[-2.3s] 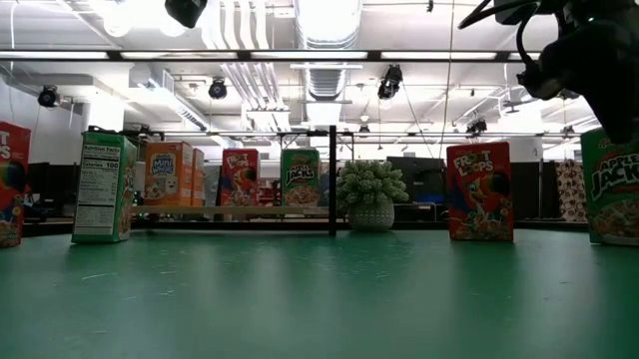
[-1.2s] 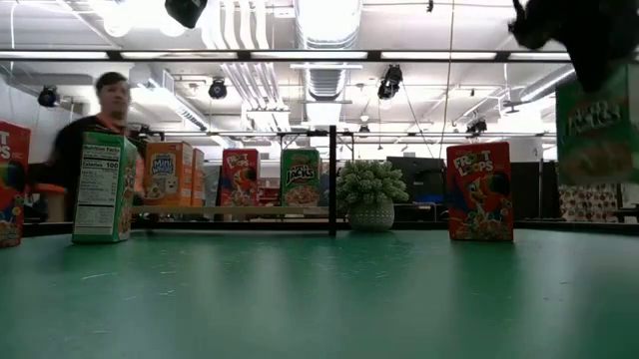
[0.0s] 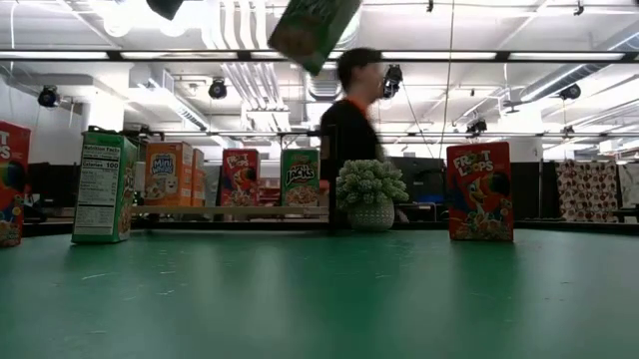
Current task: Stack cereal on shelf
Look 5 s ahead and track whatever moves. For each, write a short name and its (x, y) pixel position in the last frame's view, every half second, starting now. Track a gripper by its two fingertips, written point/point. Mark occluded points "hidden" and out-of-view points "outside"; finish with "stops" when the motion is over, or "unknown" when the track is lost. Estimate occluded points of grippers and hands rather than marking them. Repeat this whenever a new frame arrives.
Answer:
green Apple Jacks cereal box: (316, 22) (295, 121) (296, 168) (291, 171) (291, 171) (291, 171) (292, 172) (292, 172) stops
robot's right gripper: outside/(329, 4) (298, 99)/(301, 101) (297, 152)/(298, 151) (291, 148)/(293, 147) (289, 138)/(293, 137) (277, 121)/(280, 120) (279, 126)/(280, 126) (286, 146)/(286, 146) (287, 147)/(287, 147) stops

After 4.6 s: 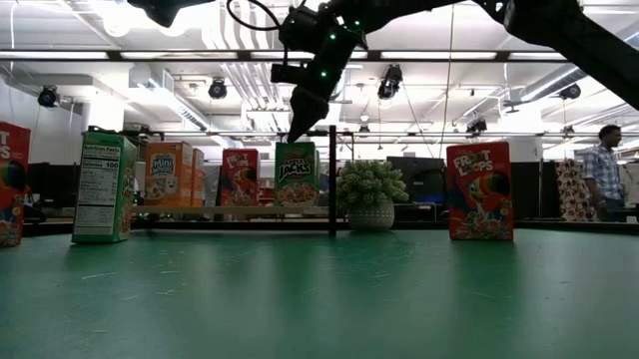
red Froot Loops cereal box: (480, 191) (480, 191) (480, 191) (480, 191) (480, 191) (480, 191) (480, 191) (480, 191) (480, 191) (479, 190) (447, 163)
robot's right gripper: (291, 149)/(291, 149) (290, 145)/(290, 145) (286, 121)/(286, 121) (259, 72)/(259, 72) (326, 93)/(326, 94) (355, 82)/(355, 83) (424, 98)/(424, 98) (466, 113)/(467, 117) (498, 160)/(494, 161) (488, 160)/(486, 162) (467, 139)/(467, 142)

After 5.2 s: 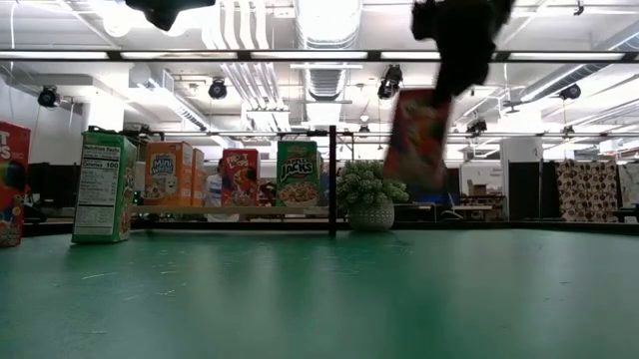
red Froot Loops cereal box: (417, 139) (321, 94) (246, 112) (227, 149) (224, 155) (243, 172) (242, 172) (245, 173) (245, 173) (245, 173) (240, 174)
robot's left gripper: (213, 0)/(213, 0) outside outside outside stops
robot's right gripper: (432, 107)/(434, 113) (339, 67)/(342, 75) (263, 90)/(267, 92) (238, 132)/(243, 131) (236, 136)/(242, 135) (237, 142)/(246, 139) (234, 137)/(242, 135) (231, 134)/(241, 135) (232, 132)/(243, 132) (251, 133)/(252, 133) (244, 138)/(244, 138)

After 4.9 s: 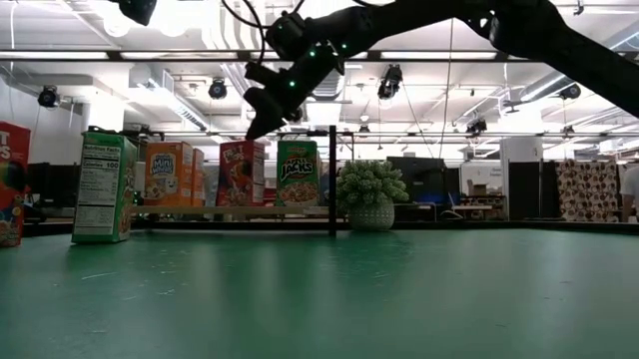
robot's right gripper: (246, 139)/(246, 139) (242, 132)/(242, 132) (254, 129)/(254, 129) (247, 142)/(247, 142) (248, 138)/(248, 138) (261, 138)/(261, 138) (250, 132)/(250, 132) (251, 133)/(251, 133) (247, 143)/(247, 143) (248, 138)/(248, 138) (256, 146)/(256, 146)

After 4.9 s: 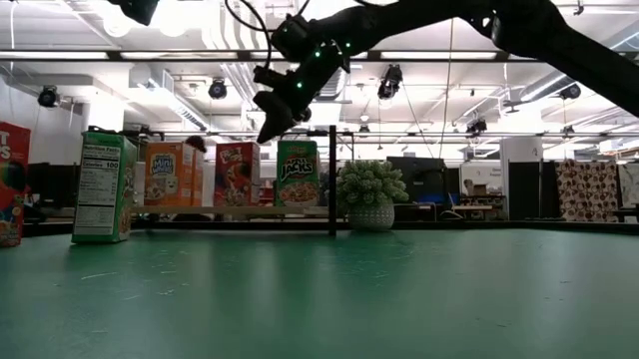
robot's right gripper: (258, 141)/(258, 141) (247, 152)/(247, 151) (242, 137)/(242, 137) (219, 131)/(220, 131) (231, 142)/(231, 142) (224, 129)/(224, 129) (234, 143)/(234, 143) (235, 141)/(236, 141) (223, 127)/(223, 127) (229, 144)/(229, 144) (234, 149)/(234, 149)

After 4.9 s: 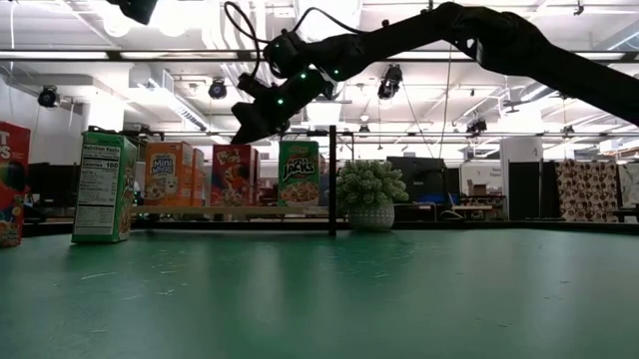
robot's left gripper: outside outside outside (198, 45)/(198, 45) (147, 88)/(147, 88) (131, 84)/(131, 84) (159, 66)/(159, 66) (187, 51)/(187, 51) (132, 68)/(132, 68) (103, 101)/(129, 98) (95, 120)/(135, 119)
robot's right gripper: (233, 149)/(234, 149) (233, 141)/(233, 141) (254, 113)/(254, 113) (297, 137)/(297, 137) (329, 177)/(329, 177) (306, 128)/(306, 128) (319, 78)/(319, 78) (336, 82)/(336, 82) (337, 75)/(337, 75) (339, 80)/(339, 80) (339, 81)/(339, 81)

